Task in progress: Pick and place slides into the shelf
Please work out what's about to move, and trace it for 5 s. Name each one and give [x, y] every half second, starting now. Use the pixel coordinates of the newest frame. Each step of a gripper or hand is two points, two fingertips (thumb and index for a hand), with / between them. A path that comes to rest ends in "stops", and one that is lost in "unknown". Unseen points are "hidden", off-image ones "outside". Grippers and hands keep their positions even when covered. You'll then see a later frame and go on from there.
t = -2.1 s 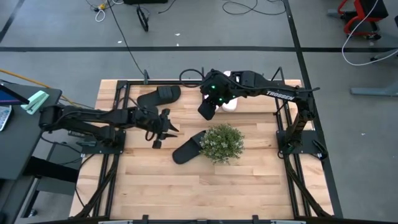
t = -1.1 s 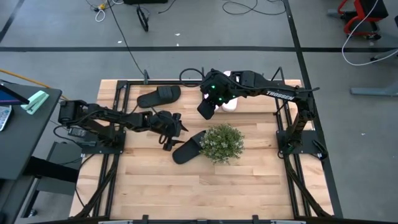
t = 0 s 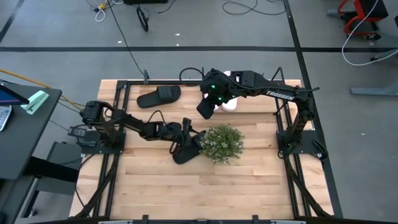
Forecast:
black slide sandal: [192, 147] [190, 141] [177, 134] [175, 117] [172, 101] [175, 89] [186, 83] [197, 77] [203, 71] [203, 68] [202, 65]
robot's left gripper: [200, 133]/[197, 144] [197, 132]/[196, 133] [182, 123]/[182, 123] [164, 103]/[164, 104] [162, 78]/[163, 79] [170, 81]/[171, 81] [185, 81]/[186, 82] [199, 65]/[199, 66] [198, 55]/[198, 56] [194, 51]/[194, 52] [194, 50]/[195, 50]
robot's right gripper: [200, 107]/[204, 101] [200, 106]/[204, 101] [201, 106]/[206, 100] [201, 104]/[207, 100] [194, 84]/[200, 83] [206, 63]/[210, 64] [216, 64]/[219, 65] [217, 56]/[220, 57] [220, 52]/[224, 53] [219, 45]/[223, 46] [217, 42]/[221, 44]

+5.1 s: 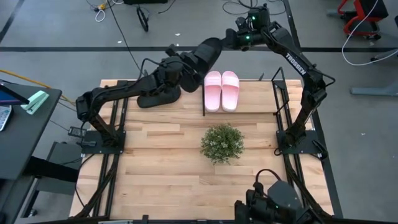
black slide sandal: [202, 64] [202, 64] [208, 62] [221, 58] [234, 64] [247, 76] [250, 84] [247, 86] [246, 86] [246, 86] [245, 90]
human hand: outside outside outside [287, 208]/[297, 200] [290, 208]/[299, 200] [295, 208]/[302, 200] [292, 207]/[299, 198] [288, 204]/[296, 194] [286, 201]/[294, 192] [285, 200]/[293, 191] [281, 203]/[289, 194]
robot's left gripper: [195, 50]/[196, 50] [194, 49]/[195, 49] [198, 50]/[199, 52] [197, 54]/[199, 56] [192, 62]/[194, 65] [191, 62]/[193, 64] [190, 64]/[192, 66] stops
robot's right gripper: [217, 43]/[220, 44] [217, 43]/[219, 43] [220, 41]/[221, 41] [231, 33]/[232, 33] [253, 42]/[254, 42] [262, 52]/[263, 52] [256, 63]/[257, 63] [250, 66]/[251, 65] [250, 65]/[251, 65] [251, 65]/[252, 65] [249, 71]/[250, 70]

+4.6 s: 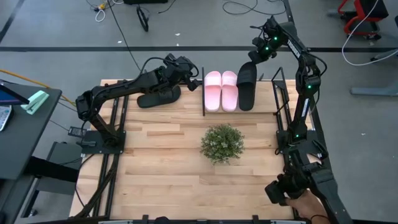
black slide sandal: [246, 86] [244, 91] stops
human hand: [285, 200]/[293, 191] [280, 204]/[289, 195] [280, 203]/[288, 194] [278, 202]/[287, 193] [277, 203]/[286, 194] [275, 204]/[284, 195] [274, 204]/[283, 195] [276, 205]/[284, 197] [279, 210]/[287, 202] [282, 215]/[289, 207] [275, 217]/[283, 209]
robot's right gripper: [251, 65]/[252, 65] [249, 73]/[250, 73] [249, 74]/[250, 74] [247, 72]/[248, 72] [247, 72]/[249, 71] [246, 73]/[249, 72] [246, 73]/[250, 71] [247, 74]/[250, 72] [256, 80]/[256, 79] [257, 81]/[257, 81] [250, 83]/[250, 83]

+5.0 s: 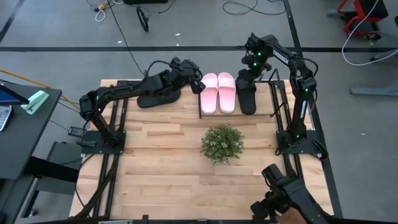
black slide sandal: [159, 96] [159, 96] [159, 96] [159, 96] [159, 96] [159, 96] [159, 96] [159, 96] [159, 95] [163, 71] [167, 56]
robot's left gripper: [197, 68]/[198, 69] [197, 68]/[198, 70] [187, 57]/[189, 59] [169, 62]/[172, 64] [160, 77]/[162, 77] [158, 91]/[160, 90] [155, 96]/[159, 94] [161, 96]/[166, 92] [165, 90]/[166, 90] [164, 62]/[164, 62] [166, 54]/[166, 54]
robot's right gripper: [250, 83]/[250, 83] [242, 81]/[242, 81] [214, 77]/[215, 76] [194, 80]/[196, 76] [192, 81]/[195, 77] [192, 81]/[195, 78] [191, 82]/[195, 78] [190, 84]/[193, 81] [190, 83]/[194, 80] [191, 76]/[195, 73] [187, 51]/[191, 48]

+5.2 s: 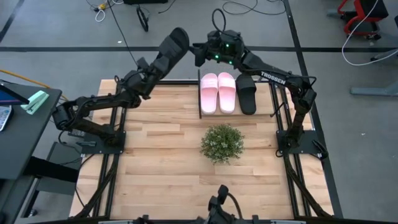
black slide sandal: [170, 54] [171, 54] [172, 54] [172, 53] [170, 53] [172, 54] [174, 53] [176, 53] [184, 50] [216, 46] [233, 61]
human hand: outside outside outside outside outside outside outside outside outside [264, 219]/[270, 212] [279, 219]/[285, 211]
robot's left gripper: [169, 51]/[170, 51] [172, 50]/[172, 50] [174, 52]/[174, 52] [172, 51]/[172, 51] [170, 51]/[170, 50] [171, 51]/[171, 51] [173, 53]/[173, 52] [175, 54]/[176, 54] [178, 56]/[179, 56] stops
robot's right gripper: [189, 47]/[193, 44] [188, 44]/[193, 40] [189, 41]/[194, 38] [191, 40]/[195, 38] [188, 41]/[192, 40] [186, 44]/[190, 42] [187, 44]/[188, 43] [187, 43]/[188, 42] [193, 34]/[194, 34] [231, 26]/[232, 25] [256, 50]/[258, 50]

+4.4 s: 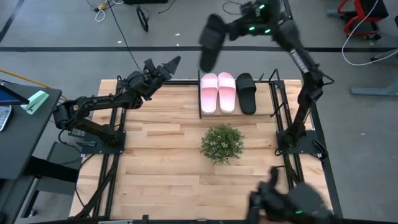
black slide sandal: [212, 43] [230, 58] [248, 72] [262, 84] [262, 85] [262, 87] [263, 87] [263, 88] [262, 89] stops
human hand: [261, 219]/[267, 212] [276, 219]/[282, 211] [291, 219]/[297, 210] [303, 218]/[309, 209] [301, 215]/[308, 207] [298, 213]/[305, 205] [298, 213]/[304, 205] [296, 213]/[303, 205] [294, 213]/[301, 205] stops
robot's right gripper: [221, 26]/[222, 25] [256, 51]/[257, 50] [258, 65]/[259, 65] [264, 65]/[266, 64] [264, 67]/[266, 67] [264, 69]/[265, 68] [265, 69]/[266, 68] [264, 69]/[265, 68] stops

